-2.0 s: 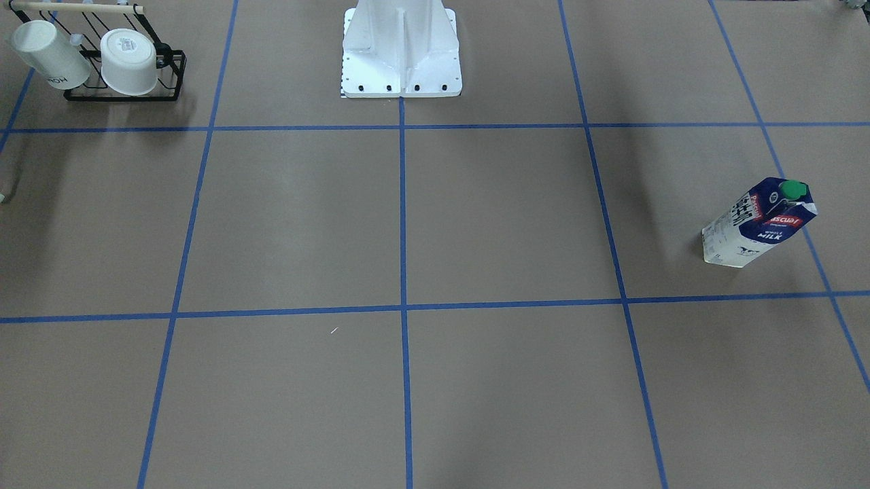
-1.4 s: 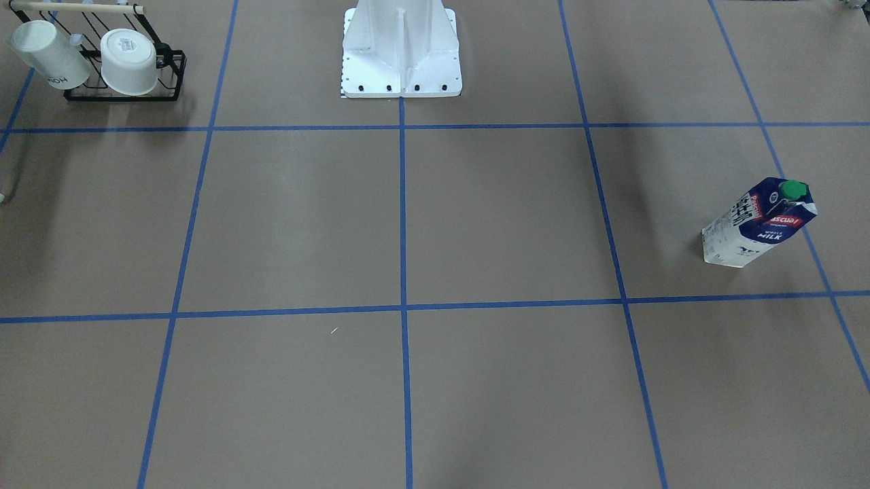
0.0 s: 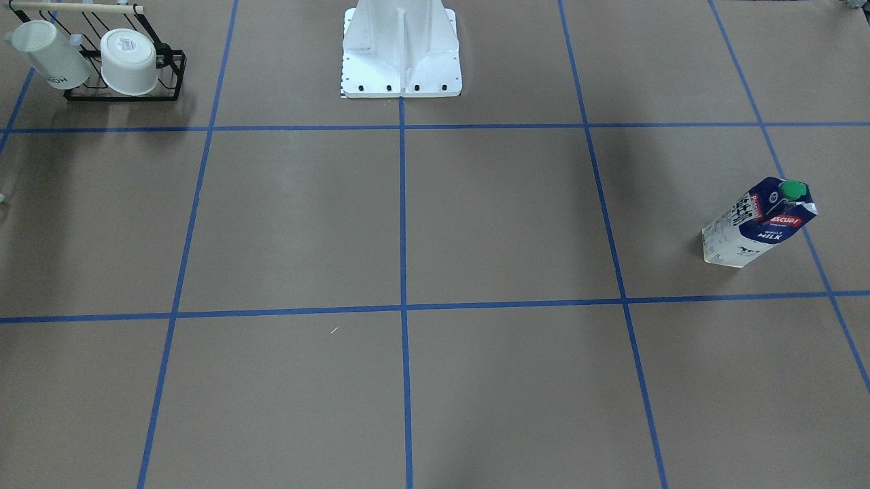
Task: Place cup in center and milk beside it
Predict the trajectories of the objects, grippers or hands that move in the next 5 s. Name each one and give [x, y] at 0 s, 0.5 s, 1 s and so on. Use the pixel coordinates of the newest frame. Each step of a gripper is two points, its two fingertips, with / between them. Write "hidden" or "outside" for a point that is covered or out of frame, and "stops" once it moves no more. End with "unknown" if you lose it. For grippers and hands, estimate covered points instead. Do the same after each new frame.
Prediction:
white mug: hidden hidden hidden hidden hidden hidden hidden hidden [253, 257] [299, 239] [364, 214]
robot's right gripper: outside outside outside outside outside outside outside [31, 271]/[29, 272] [217, 266]/[214, 266] [358, 225]/[356, 224] [409, 211]/[408, 209]

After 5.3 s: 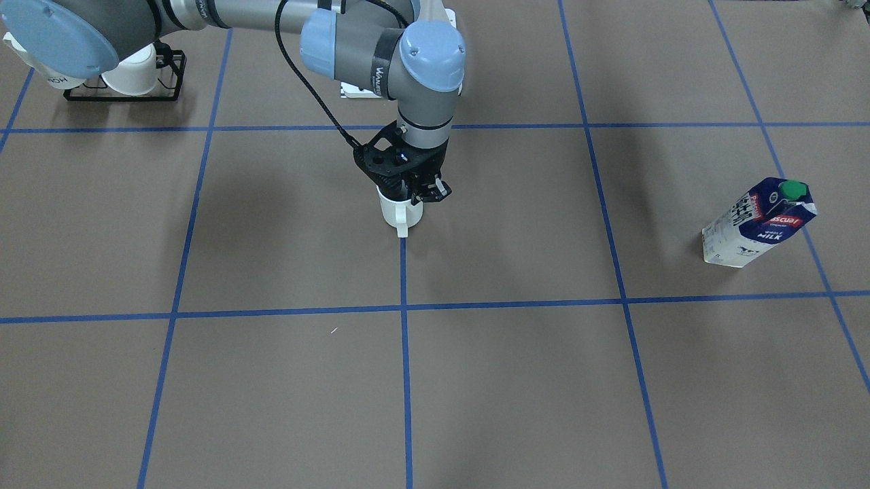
blue and white milk carton: [757, 223] [757, 223] [757, 223] [757, 223] [757, 223] [757, 223] [757, 223] [757, 223] [754, 220] [747, 215] [698, 213]
robot's left gripper: outside outside outside outside [861, 199]/[808, 182] [824, 212]/[772, 202] [792, 221]/[745, 212] [783, 221]/[751, 214] [778, 218]/[747, 210] [781, 210]/[755, 202] [747, 207]/[721, 202]
robot's right gripper: [415, 207]/[412, 204] [420, 214]/[404, 203] [339, 240]/[282, 215] [135, 276]/[62, 270] outside outside outside outside outside outside outside

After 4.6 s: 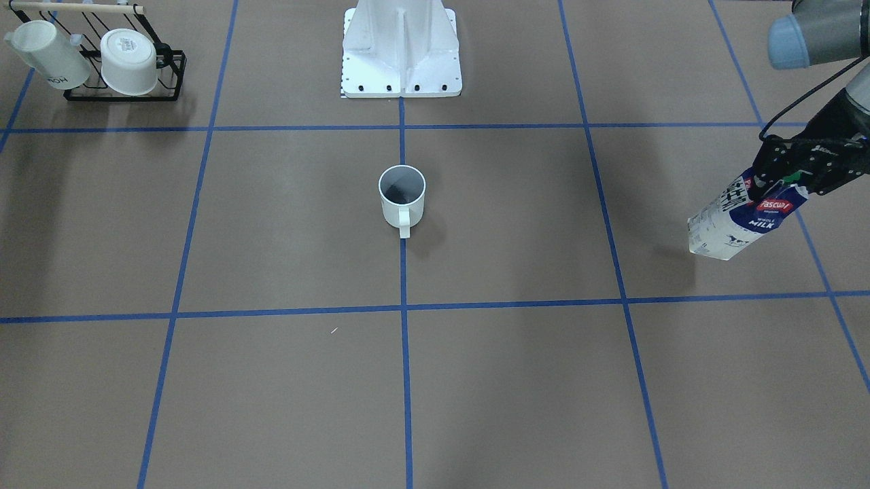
blue and white milk carton: [746, 215] [691, 213] [635, 211] [499, 189] [466, 181] [460, 181] stops
robot's left gripper: [780, 208]/[754, 200] [736, 208]/[710, 203] [624, 195]/[595, 194] [509, 177]/[481, 178] [479, 175]/[452, 175] [475, 182]/[444, 181] [496, 184]/[442, 179] [596, 194]/[534, 185] [837, 216]/[763, 198] outside outside

